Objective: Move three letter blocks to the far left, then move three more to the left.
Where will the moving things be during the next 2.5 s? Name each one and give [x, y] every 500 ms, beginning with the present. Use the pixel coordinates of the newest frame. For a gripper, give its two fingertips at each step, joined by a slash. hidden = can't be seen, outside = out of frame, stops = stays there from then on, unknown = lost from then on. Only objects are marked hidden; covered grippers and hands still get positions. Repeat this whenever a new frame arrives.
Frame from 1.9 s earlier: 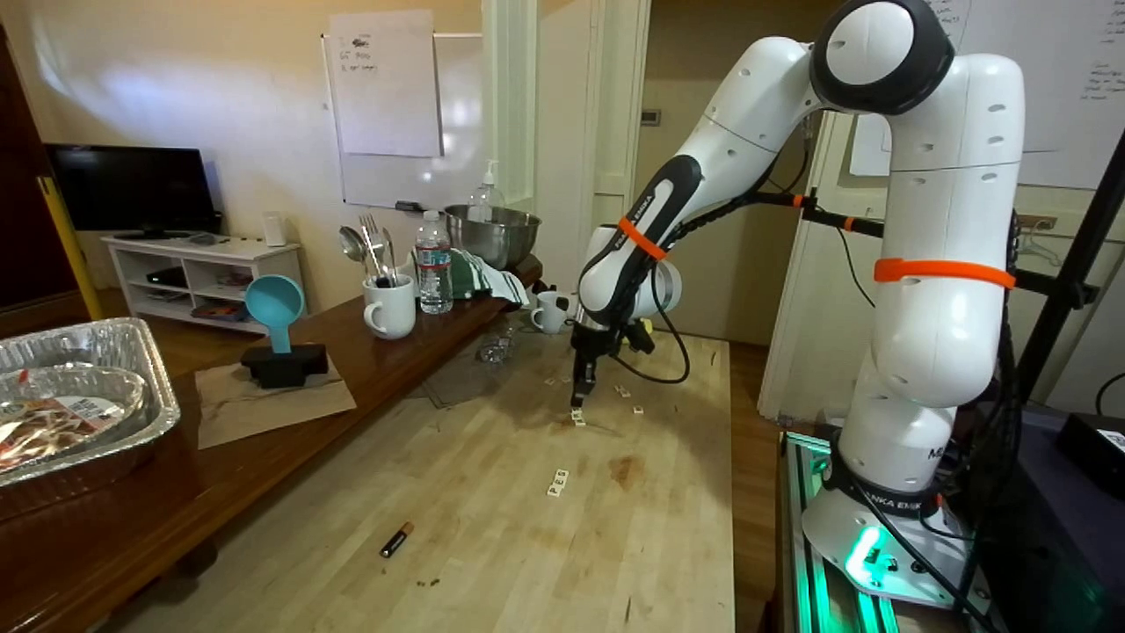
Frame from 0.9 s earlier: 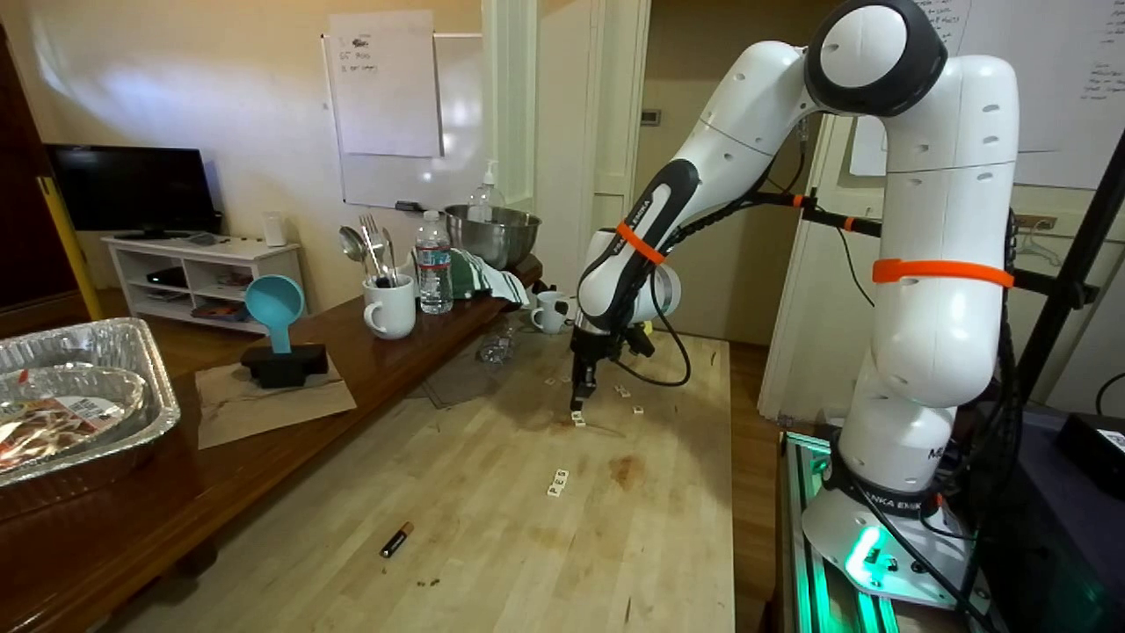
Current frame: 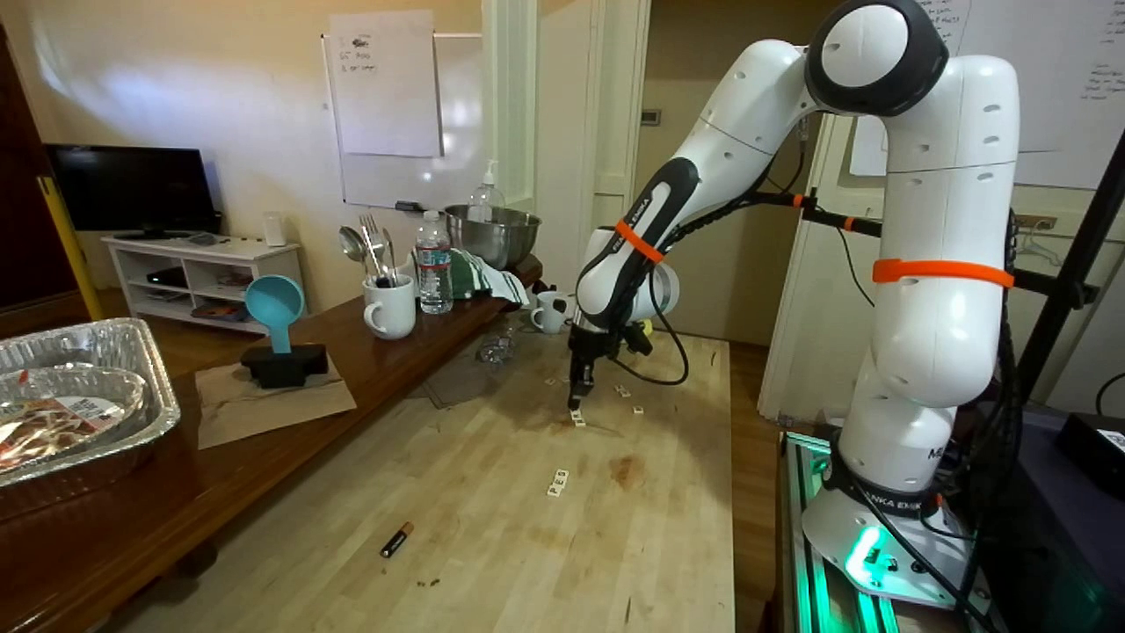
gripper: [573, 407]/[573, 407] [569, 403]/[569, 404] [565, 396]/[567, 401] [570, 381]/[575, 401] [581, 375]/[587, 400] [584, 370]/[589, 393]

